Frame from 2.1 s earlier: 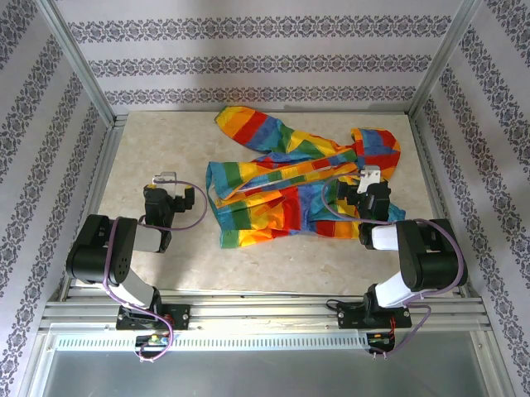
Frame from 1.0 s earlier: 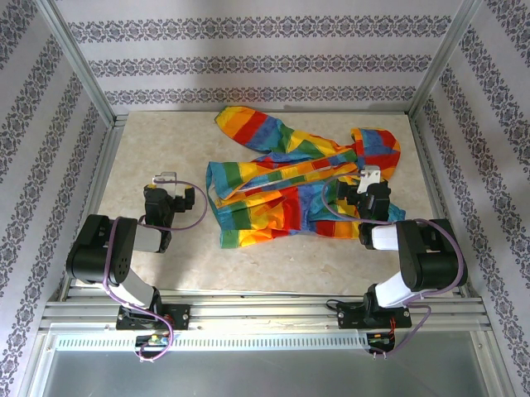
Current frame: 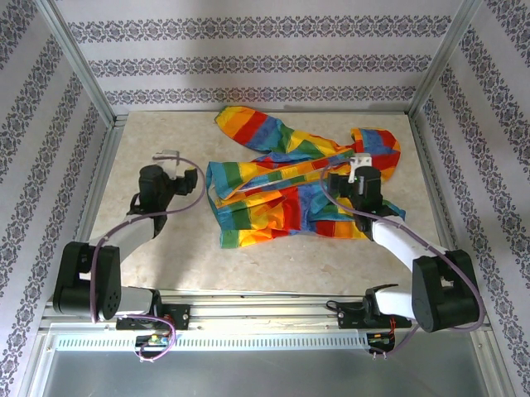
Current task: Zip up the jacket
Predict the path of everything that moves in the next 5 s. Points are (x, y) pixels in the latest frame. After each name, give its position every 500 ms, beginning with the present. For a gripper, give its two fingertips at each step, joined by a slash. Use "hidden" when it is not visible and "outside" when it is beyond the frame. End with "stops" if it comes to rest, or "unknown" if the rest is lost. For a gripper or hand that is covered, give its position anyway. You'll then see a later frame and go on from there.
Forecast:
rainbow striped hooded jacket: (296, 182) (296, 182) (275, 181) (261, 183) (255, 187) (252, 187) (247, 189) stops
robot's left gripper: (168, 166)/(191, 169) (233, 163)/(245, 165) (213, 193)/(221, 192) (206, 228)/(213, 225) (215, 190)/(221, 189) (218, 190)/(223, 188) (196, 202)/(204, 198) (183, 225)/(193, 219) (183, 248)/(192, 241) (190, 248)/(198, 243) (211, 243)/(216, 240)
robot's right gripper: (335, 173)/(365, 173) (313, 193)/(324, 193) (293, 187)/(296, 187) (282, 163)/(287, 163) (280, 198)/(287, 198) (290, 192)/(293, 192) (283, 190)/(290, 189) (227, 236)/(240, 230) (210, 253)/(223, 247) (216, 247)/(216, 247) (223, 225)/(223, 225)

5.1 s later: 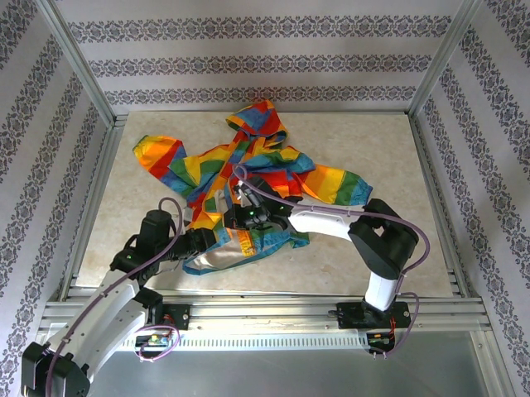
robot's left gripper: (213, 242)/(219, 238) (214, 239)/(219, 235) (215, 234)/(219, 230) (217, 232)/(218, 231) (216, 231)/(216, 231) (213, 240)/(213, 240) (212, 242)/(212, 242) (212, 243)/(212, 243) (214, 236)/(214, 236) (219, 220)/(219, 220) (231, 223)/(231, 223)
robot's right gripper: (224, 223)/(224, 223) (219, 220)/(219, 220) (216, 222)/(216, 222) (217, 224)/(217, 224) (218, 223)/(225, 226) (246, 235)/(254, 235) (253, 242)/(264, 241) (253, 242)/(255, 241) (248, 226)/(249, 226) (246, 223)/(246, 223) (245, 222)/(245, 222)

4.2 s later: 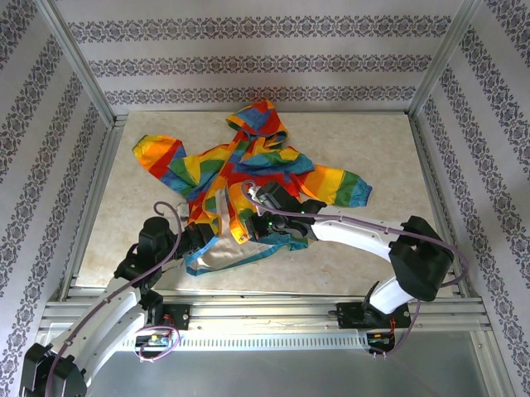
robot's left gripper: (217, 229)/(217, 229) (223, 219)/(223, 219) (233, 226)/(233, 226) (237, 244)/(237, 244) (235, 247)/(235, 247) (234, 247)/(234, 247) (223, 228)/(223, 228) (223, 225)/(223, 225) (228, 225)/(228, 225) (222, 221)/(222, 221) (221, 212)/(221, 212)
robot's right gripper: (248, 226)/(248, 226) (246, 221)/(246, 221) (245, 228)/(245, 228) (248, 242)/(249, 242) (247, 247)/(253, 246) (250, 253)/(251, 252) (244, 237)/(245, 236) (237, 221)/(237, 221) (238, 219)/(238, 219) stops

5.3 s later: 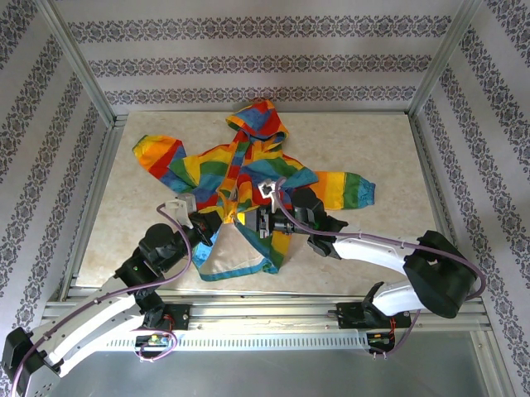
robot's left gripper: (222, 209)/(222, 209) (222, 209)/(222, 209) (222, 209)/(222, 209) (221, 208)/(221, 208) (221, 207)/(221, 207) (222, 207)/(222, 207) (222, 208)/(222, 208) (223, 209)/(223, 209) (224, 216)/(224, 216) (221, 221)/(227, 221) (222, 221)/(225, 220)

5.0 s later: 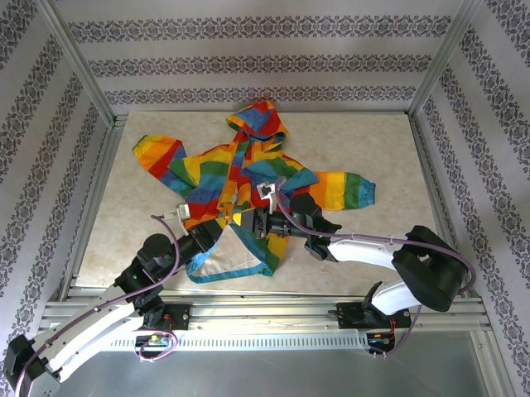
robot's left gripper: (222, 221)/(225, 220) (222, 223)/(222, 223) (223, 233)/(223, 233) (219, 255)/(219, 255) (225, 257)/(225, 257) stops
robot's right gripper: (234, 216)/(234, 216) (236, 222)/(236, 222) (239, 225)/(242, 223) (251, 229)/(256, 224) (237, 270)/(241, 258) (231, 272)/(234, 262) (232, 266)/(232, 265) (233, 263)/(233, 263) (231, 276)/(234, 263) (230, 271)/(234, 259) (228, 265)/(230, 260)

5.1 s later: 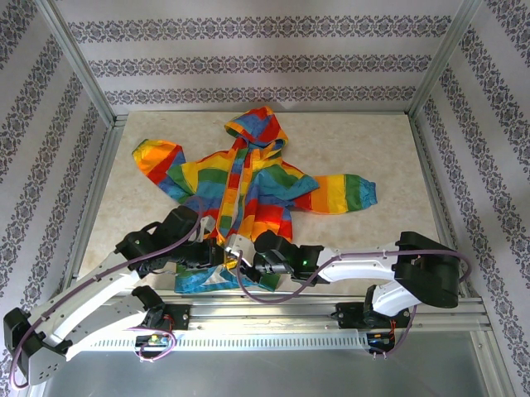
robot's left gripper: (225, 260)/(225, 260) (225, 260)/(225, 260) (224, 260)/(224, 260) (223, 261)/(223, 261) (223, 261)/(223, 261) (222, 261)/(222, 261) (219, 264)/(219, 264) (215, 262)/(215, 262) (206, 254)/(206, 254) (198, 234)/(198, 234) (200, 210)/(200, 210)
robot's right gripper: (229, 265)/(230, 260) (227, 268)/(231, 256) (233, 264)/(237, 254) (230, 268)/(234, 258) (227, 270)/(230, 262) (226, 264)/(226, 264) (228, 259)/(228, 259) (229, 247)/(230, 247) (233, 219)/(233, 219) (244, 184)/(245, 184) (260, 152)/(260, 152)

